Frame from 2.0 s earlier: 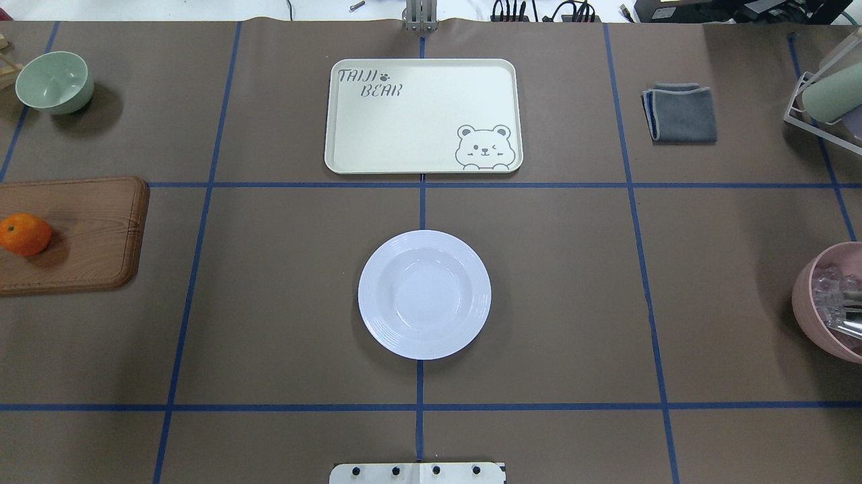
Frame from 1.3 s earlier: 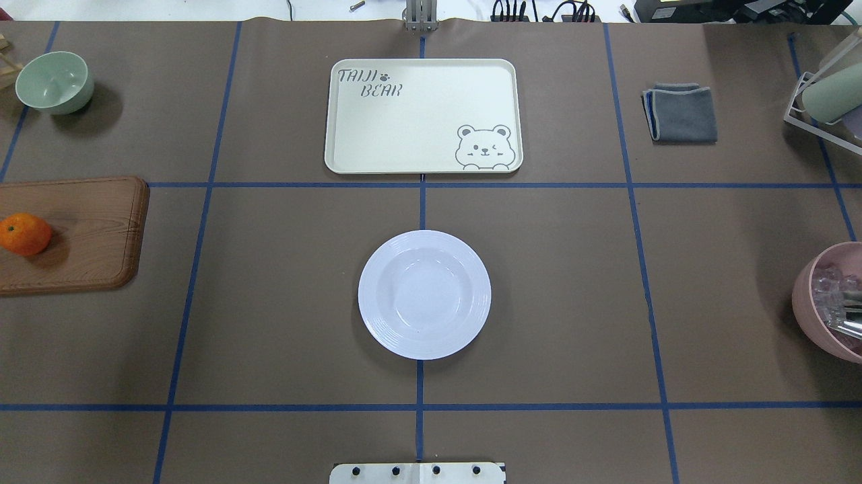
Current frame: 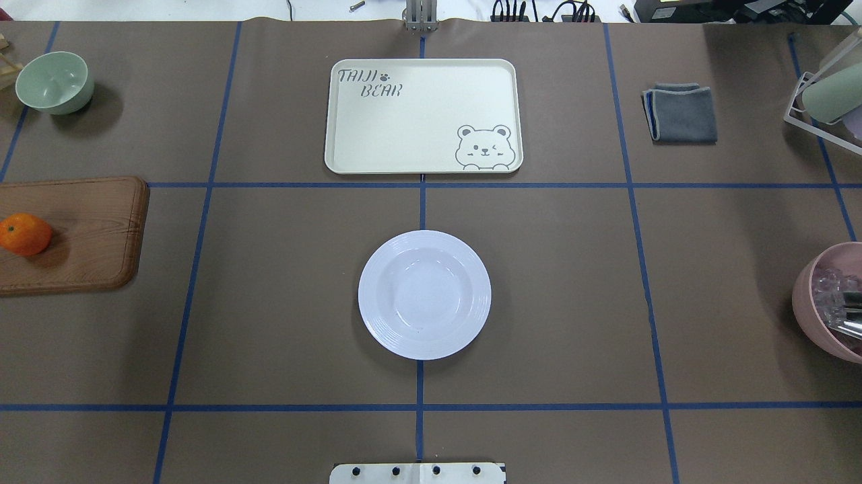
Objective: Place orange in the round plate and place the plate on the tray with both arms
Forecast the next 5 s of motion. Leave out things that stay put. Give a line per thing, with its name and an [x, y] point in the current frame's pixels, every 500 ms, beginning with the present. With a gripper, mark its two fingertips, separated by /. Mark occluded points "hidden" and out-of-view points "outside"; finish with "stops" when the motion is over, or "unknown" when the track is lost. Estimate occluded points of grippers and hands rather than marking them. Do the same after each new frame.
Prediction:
orange: [24, 235] [24, 235] [24, 235] [24, 235] [24, 235] [26, 234] [31, 231] [53, 213] [110, 173] [273, 193] [351, 227]
robot's left gripper: outside outside outside/[23, 197] [1, 204]/[39, 218] [8, 220]/[45, 235] [15, 226]/[52, 242] [29, 231]/[60, 246] [54, 216]/[82, 229] [126, 164]/[160, 169] [271, 192]/[312, 191] [377, 260]/[419, 258]
robot's right gripper: outside [820, 138]/outside [739, 168]/[789, 173] [730, 178]/[781, 182] [730, 179]/[781, 183] [730, 180]/[781, 184] [731, 180]/[781, 184] [724, 179]/[775, 183] [688, 173]/[738, 183] [620, 171]/[664, 195] [612, 186]/[652, 211]

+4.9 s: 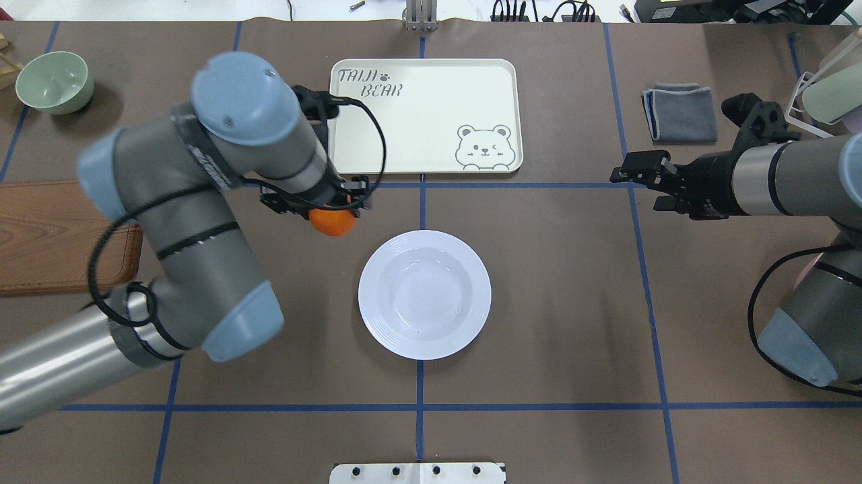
orange: [333, 214] [407, 269] [421, 287] [430, 298] [430, 298] [430, 298] [430, 298] [430, 298] [430, 298] [425, 294] [417, 286]
white round plate: [424, 294] [424, 294] [424, 294] [424, 294] [424, 294] [424, 294] [424, 294] [424, 294] [424, 294] [419, 290] [412, 282]
robot's left gripper: [359, 246]/[400, 244] [405, 293]/[445, 292] [414, 294]/[458, 294] [371, 246]/[425, 248] [193, 151]/[247, 166] outside/[13, 96] outside outside stops
robot's right gripper: [612, 184]/[652, 209] [612, 187]/[652, 212] [610, 189]/[650, 214] [600, 194]/[639, 219] [572, 218]/[609, 247] [537, 256]/[569, 289] [515, 299]/[544, 331] [464, 333]/[488, 362] [459, 339]/[473, 356] [455, 315]/[465, 327] [446, 309]/[451, 315]

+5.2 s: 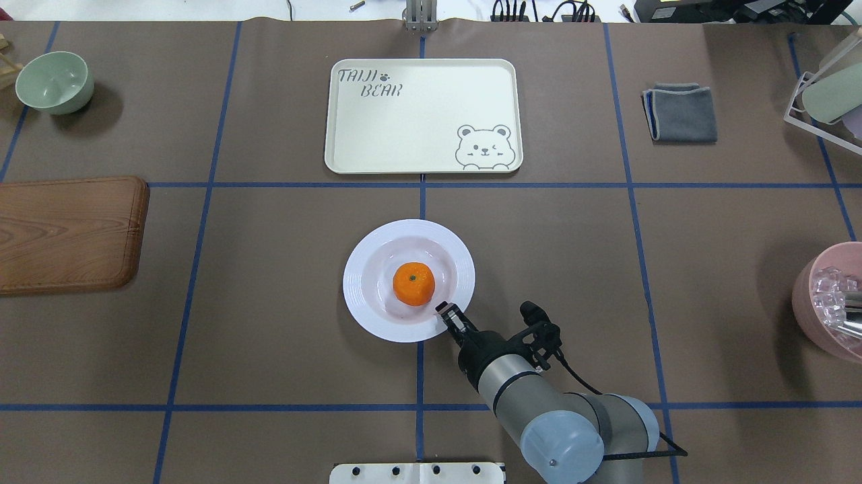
orange: [414, 284] [402, 235] [391, 186] [393, 130] [409, 69] [416, 64] [414, 87] stops
white round plate: [409, 280] [404, 241] [399, 201] [400, 148] [411, 83] [416, 75] [414, 100] stops
robot's right gripper: [443, 306]/[448, 312] [438, 280]/[440, 283] [437, 237]/[438, 240] [438, 169]/[439, 172] [434, 112]/[435, 115] [436, 104]/[436, 107] [429, 130]/[432, 137] [433, 152]/[460, 183] [475, 153]/[519, 170] [582, 132]/[634, 128] [755, 125]/[812, 110]

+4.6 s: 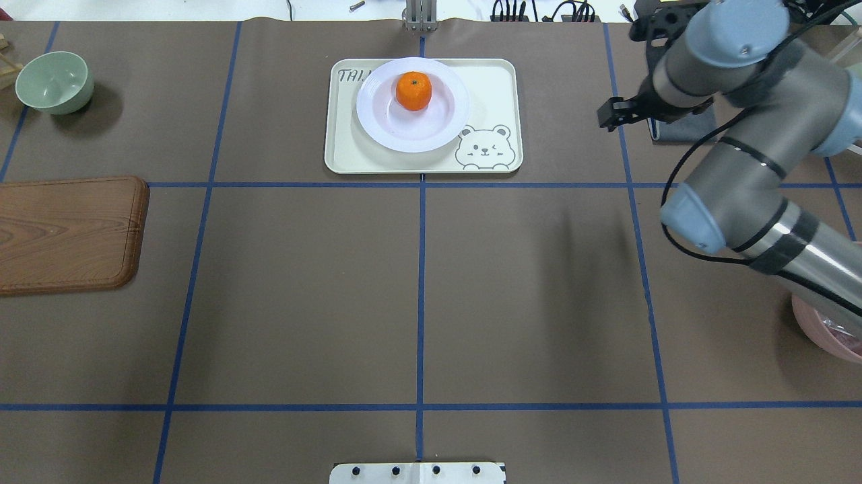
robot's right gripper: [613, 128]/[666, 121] [796, 125]/[854, 110] outside outside outside outside outside outside outside outside outside

